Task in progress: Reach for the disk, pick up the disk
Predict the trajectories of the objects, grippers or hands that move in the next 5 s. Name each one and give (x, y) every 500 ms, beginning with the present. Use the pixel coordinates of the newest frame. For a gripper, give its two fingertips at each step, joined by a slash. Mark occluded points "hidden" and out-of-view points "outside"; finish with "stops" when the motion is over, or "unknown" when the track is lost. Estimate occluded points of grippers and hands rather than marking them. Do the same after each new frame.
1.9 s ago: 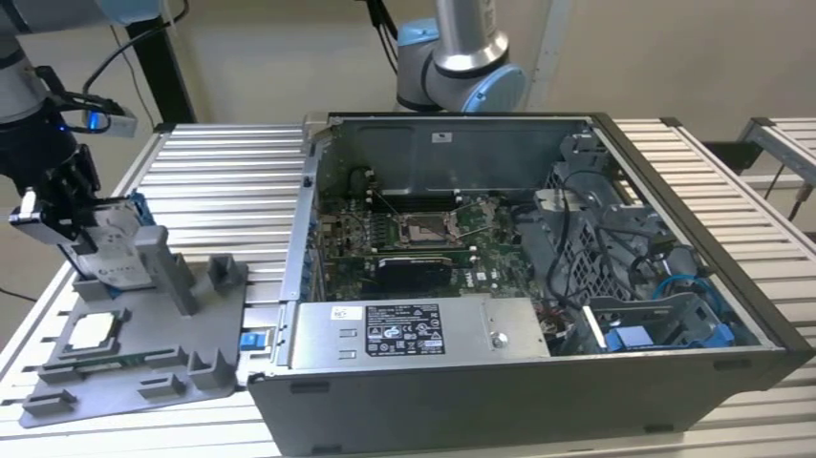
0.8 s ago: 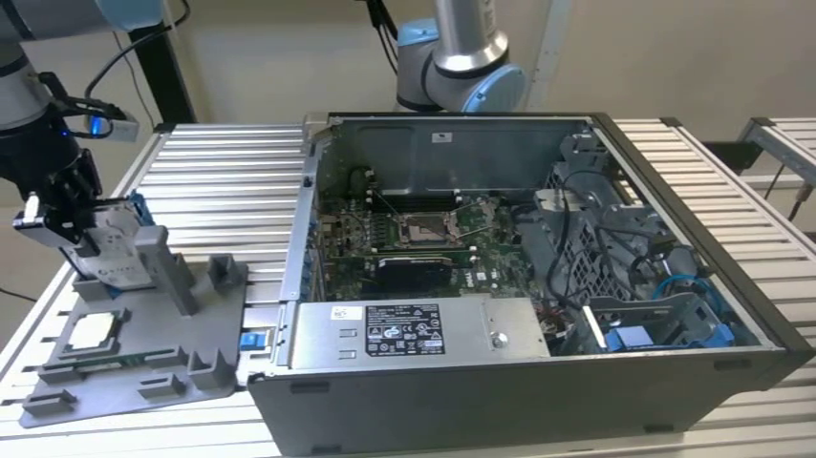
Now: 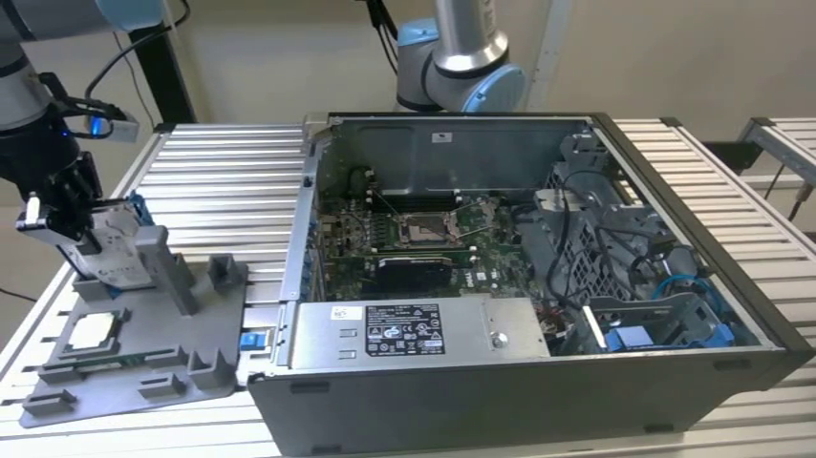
hard disk in blue caddy: (112, 246) (112, 246) (112, 246) (109, 241) (104, 232) (98, 224) (93, 215) (85, 204) (79, 193) (72, 180) (64, 164)
gripper: (99, 249)/(99, 249) (99, 249)/(99, 249) (99, 250)/(99, 250) (99, 249)/(99, 249) (93, 241)/(93, 241) (85, 230)/(85, 230) (77, 219)/(77, 219) (69, 208)/(69, 208) (61, 197)/(61, 197) (52, 184)/(52, 184) (42, 169)/(42, 169)

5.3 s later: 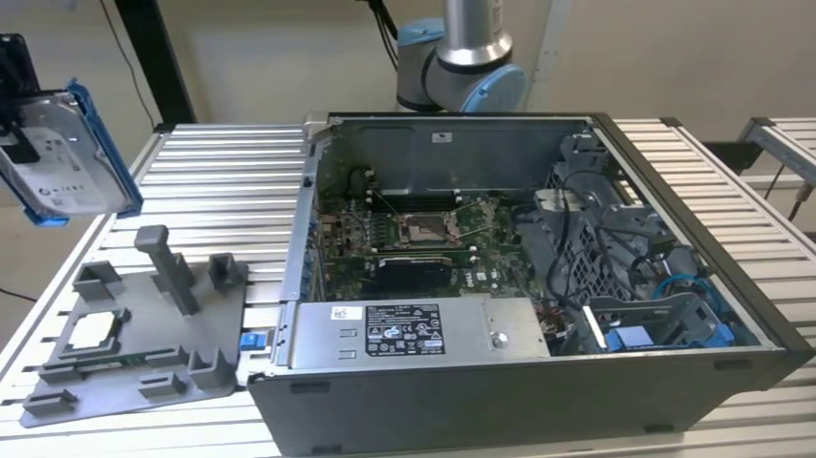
hard disk in blue caddy: (59, 155) (51, 139) (43, 125) (35, 111) (26, 96) (18, 80) (12, 67) (15, 66) (18, 65) (22, 64) (25, 63)
gripper: (35, 160)/(35, 160) (25, 145)/(25, 145) (15, 131)/(15, 131) (6, 119)/(6, 119) outside outside outside outside outside outside outside

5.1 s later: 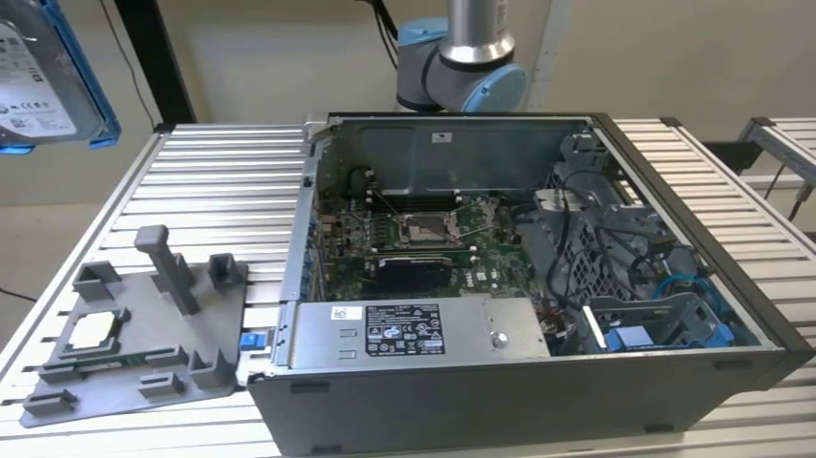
hard disk in blue caddy: (25, 62) (36, 62) (46, 62) (56, 62) (66, 62) (74, 62) (80, 62) (89, 62) (95, 62) (101, 62) (118, 62)
gripper: outside (5, 67)/(5, 67) (17, 67)/(17, 67) (26, 67)/(26, 67) (34, 66)/(34, 66) (42, 66)/(42, 66) (49, 66)/(49, 66) (58, 66)/(58, 66) (65, 66)/(65, 66) (72, 66)/(72, 66) (88, 65)/(88, 65)

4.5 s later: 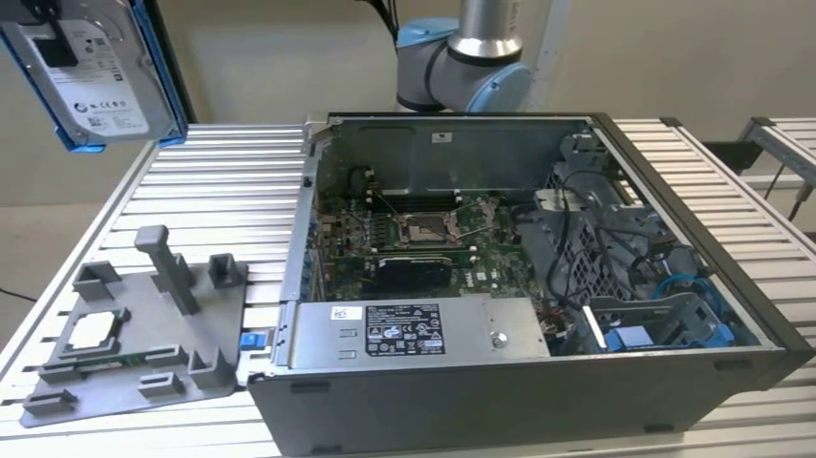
hard disk in blue caddy: (101, 62) (118, 62) (135, 62) (157, 62) (167, 62) (176, 62) (185, 61) (196, 61) (203, 61) (211, 61) (224, 60)
gripper: (72, 66)/(72, 66) (88, 65)/(88, 65) (108, 65)/(108, 65) (127, 65)/(127, 65) (144, 65)/(144, 65) (154, 64)/(154, 64) (165, 64)/(165, 64) (176, 64)/(176, 64) (185, 64)/(185, 64) (194, 64)/(194, 64) (207, 64)/(207, 64)

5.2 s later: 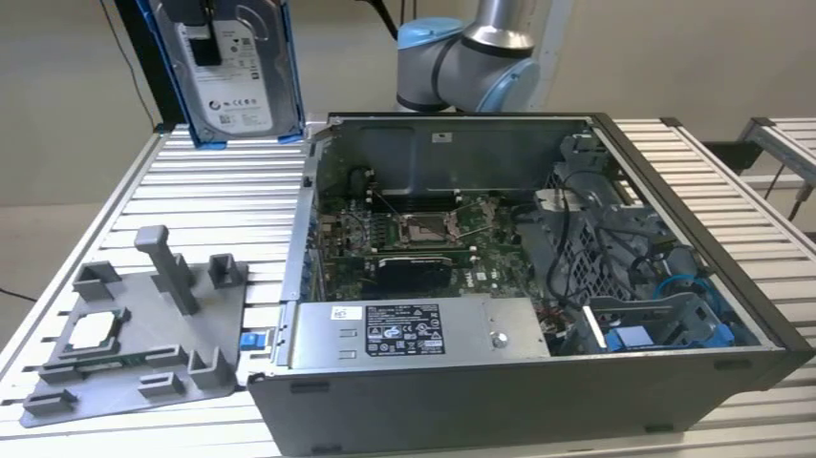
hard disk in blue caddy: (229, 60) (240, 60) (250, 60) (260, 60) (272, 60) (281, 60) (291, 60) (312, 59) (336, 59) (362, 59) (386, 59)
gripper: (213, 63)/(213, 63) (225, 63)/(225, 63) (235, 63)/(235, 63) (245, 63)/(245, 63) (257, 63)/(257, 63) (267, 63)/(267, 63) (280, 62)/(280, 62) (301, 62)/(301, 62) (323, 62)/(323, 62) (346, 61)/(346, 61) (368, 61)/(368, 61)

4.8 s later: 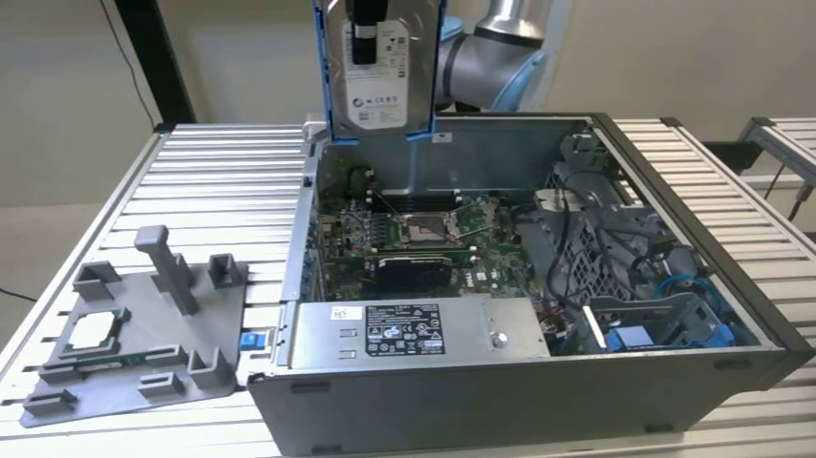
hard disk in blue caddy: (377, 59) (398, 59) (418, 59) (439, 59) (453, 59) (456, 59) (460, 59) (462, 61) (463, 64) (465, 67) (467, 70)
gripper: (359, 61)/(359, 61) (381, 61)/(381, 61) (402, 61)/(402, 61) (421, 60)/(421, 60) (434, 60)/(434, 60) (437, 60)/(437, 60) (438, 60)/(438, 60) (439, 63)/(439, 63) (440, 65)/(440, 65) (441, 68)/(441, 68) (445, 70)/(445, 70)

